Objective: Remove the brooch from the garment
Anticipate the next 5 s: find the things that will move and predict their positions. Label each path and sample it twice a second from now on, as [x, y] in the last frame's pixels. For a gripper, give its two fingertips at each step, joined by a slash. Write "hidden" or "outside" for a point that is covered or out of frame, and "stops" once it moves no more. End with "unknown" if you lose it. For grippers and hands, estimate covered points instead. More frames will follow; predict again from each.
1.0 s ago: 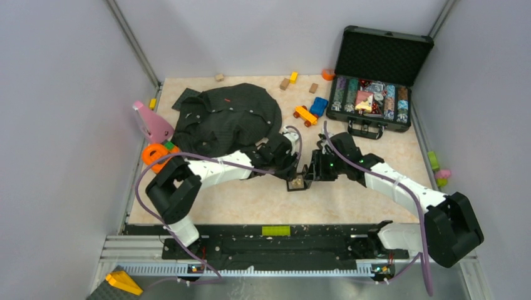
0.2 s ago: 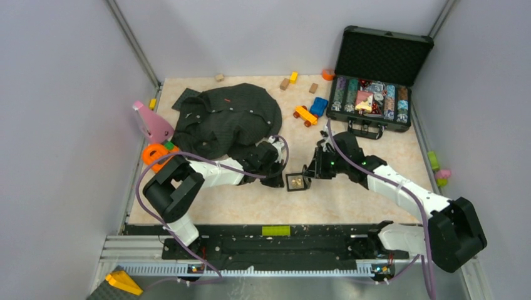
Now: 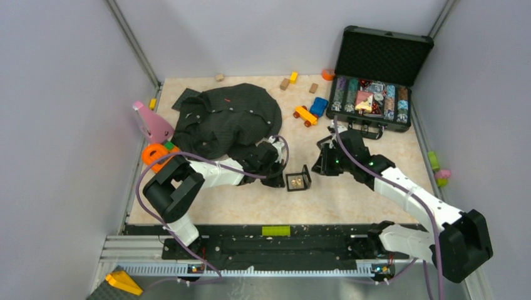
small black square display box: [298, 181] [298, 181] [300, 181] [302, 180] [302, 180] [310, 178] [323, 174] stops
robot's left gripper: [284, 185]/[284, 185] [284, 186]/[284, 186] [291, 186]/[291, 186] [291, 186]/[291, 186] [291, 186]/[291, 186] [295, 184]/[295, 184] [313, 166]/[313, 166] [259, 147]/[279, 149] [194, 160]/[217, 157] [179, 152]/[198, 148] [178, 143]/[200, 138]
robot's right gripper: [313, 169]/[315, 169] [318, 174]/[318, 174] [298, 174]/[298, 174] [302, 174]/[303, 174] [300, 187]/[300, 187] [314, 169]/[316, 169] [344, 156]/[346, 156] [342, 157]/[365, 157] [350, 158]/[374, 159] [362, 152]/[385, 155] [362, 141]/[386, 146]

